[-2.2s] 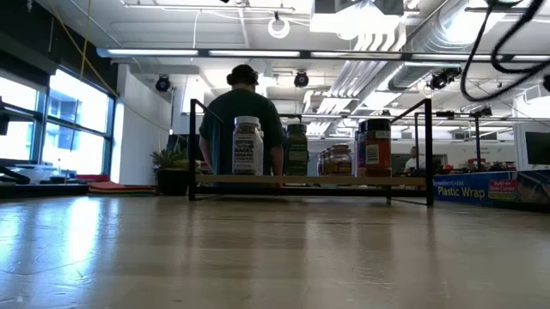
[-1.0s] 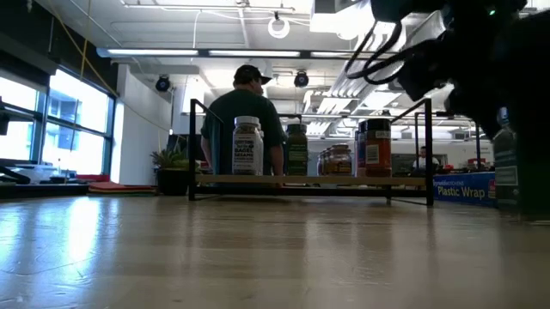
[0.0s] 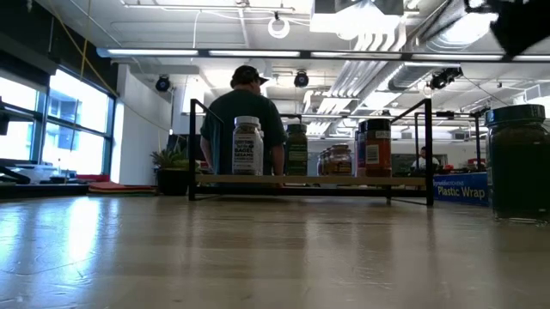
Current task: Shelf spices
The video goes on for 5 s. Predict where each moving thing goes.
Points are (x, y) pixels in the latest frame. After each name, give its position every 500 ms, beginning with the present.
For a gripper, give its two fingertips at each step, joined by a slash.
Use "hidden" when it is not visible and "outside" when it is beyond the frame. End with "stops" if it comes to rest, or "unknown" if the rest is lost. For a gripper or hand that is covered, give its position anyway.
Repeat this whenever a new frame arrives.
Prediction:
green oregano jar: (520, 163) (517, 163) (498, 165) (481, 165) (464, 165) (443, 165) (409, 164) (375, 163) (372, 163) (370, 163) (367, 163)
robot's left gripper: outside outside outside outside outside outside outside outside (284, 21)/outside (285, 14)/outside (347, 37)/outside
robot's right gripper: outside (517, 178)/(517, 178) (513, 162)/(513, 162) (471, 180)/(471, 180) (422, 137)/(422, 137) outside (483, 199)/(483, 199) (391, 195)/(391, 195) (447, 110)/(447, 110) (446, 56)/(446, 56) (494, 55)/(494, 55)

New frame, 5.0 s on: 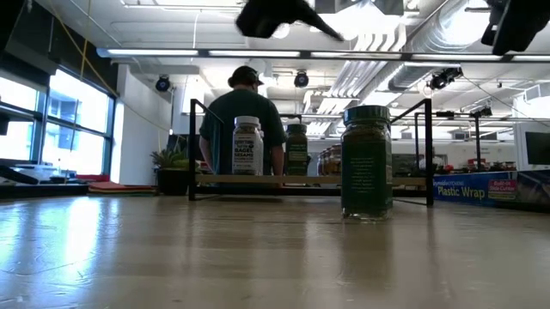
robot's left gripper: (347, 37)/outside (231, 42)/(272, 12) (220, 66)/(278, 31) (236, 58)/(298, 6) (310, 128)/(374, 96) (345, 144)/(406, 110) (336, 151)/(392, 125) (344, 147)/(398, 121) (344, 130)/(392, 108) (346, 76)/(387, 54) outside
robot's right gripper: (494, 55)/(494, 55) (537, 59)/(537, 59) (525, 57)/(525, 57) (527, 57)/(527, 57) (517, 57)/(517, 57) (517, 57)/(517, 57) (516, 57)/(516, 57) (514, 55)/(514, 55) (513, 53)/(513, 53) (504, 53)/(504, 53) (464, 44)/(464, 44)

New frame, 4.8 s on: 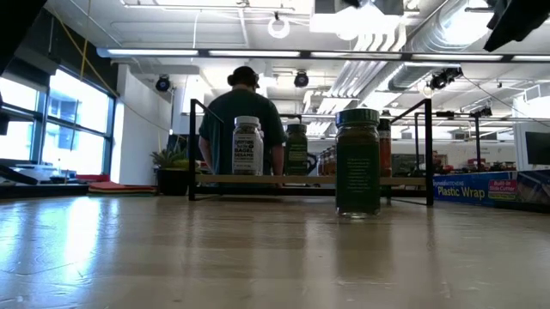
green oregano jar: (357, 163) (357, 163) (355, 163) (351, 162) (331, 161) (326, 160) (326, 160) (324, 160) (323, 160) (332, 131) (319, 108)
robot's left gripper: (361, 9)/outside (281, 9)/outside (322, 140)/(349, 126) (309, 159)/(320, 157) (257, 115)/(259, 114) (241, 36)/(245, 24) (289, 61)/(333, 14) (297, 132)/(348, 103) (291, 159)/(336, 141) (307, 145)/(337, 131) (309, 86)/(315, 79)
robot's right gripper: (489, 52)/(489, 52) (408, 71)/(408, 71) (382, 152)/(382, 152) (380, 154)/(380, 154) (351, 133)/(351, 133) (402, 37)/(402, 37) outside outside (507, 5)/(507, 5) (484, 14)/(484, 14) (482, 16)/(482, 16)

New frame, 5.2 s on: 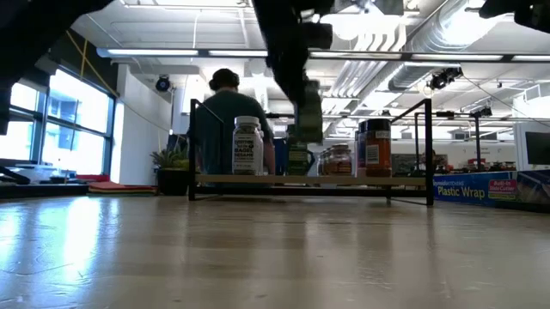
green oregano jar: (308, 112) (300, 136) (294, 143) (292, 146) (284, 146) (274, 147) (275, 147) (275, 146) (273, 146) (270, 146) (261, 146)
robot's left gripper: (302, 105)/(303, 103) (294, 131)/(293, 130) (292, 131)/(291, 132) (289, 130)/(288, 133) (274, 130)/(273, 133) (282, 119)/(282, 120) (281, 124)/(279, 125) (293, 122)/(293, 123) (292, 120)/(292, 122) (280, 119)/(280, 120) (268, 113)/(269, 113)

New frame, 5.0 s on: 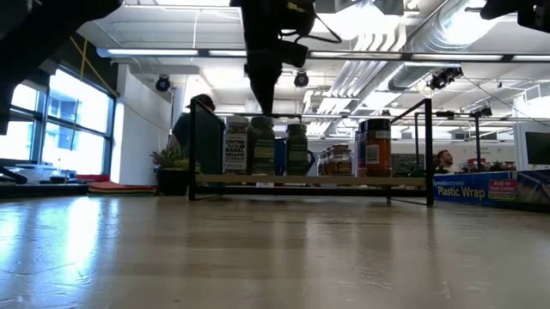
green oregano jar: (261, 146) (261, 146) (261, 146) (276, 142) (296, 140) (300, 143) (298, 148) stops
robot's left gripper: (268, 113)/(269, 113) (272, 122)/(268, 124) (267, 134)/(263, 135) (277, 130)/(273, 131) (304, 123)/(299, 126) (303, 122)/(298, 128) (299, 117)/(295, 126) (288, 63)/(293, 62) (201, 13)/outside outside outside
robot's right gripper: (483, 17)/(483, 17) (486, 16)/(486, 16) (489, 14)/(489, 14) (489, 15)/(489, 15) (488, 16)/(488, 16) (489, 14)/(489, 14) (489, 14)/(489, 14) (488, 15)/(488, 15) (466, 11)/(466, 11) (460, 12)/(460, 12) (444, 25)/(445, 28)

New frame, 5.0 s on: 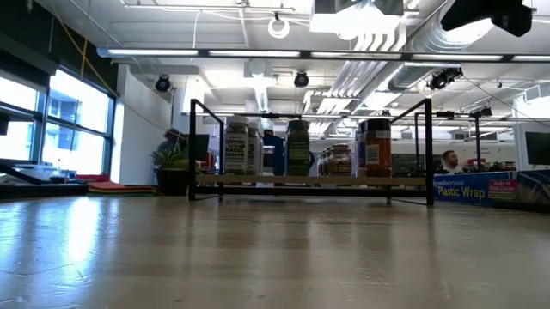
green oregano jar: hidden hidden hidden hidden hidden hidden (284, 71) (303, 131) (294, 144) stops
robot's left gripper: outside outside outside outside outside outside (285, 62)/(282, 53) (314, 120)/(312, 120) (306, 124)/(304, 127) (316, 116)/(312, 121) (276, 105)/(277, 99)
robot's right gripper: (444, 25)/(445, 28) (428, 31)/(430, 34) (412, 29)/(414, 32) (394, 23)/(396, 27) (393, 15)/(394, 19) (393, 15)/(394, 19) outside outside outside outside outside

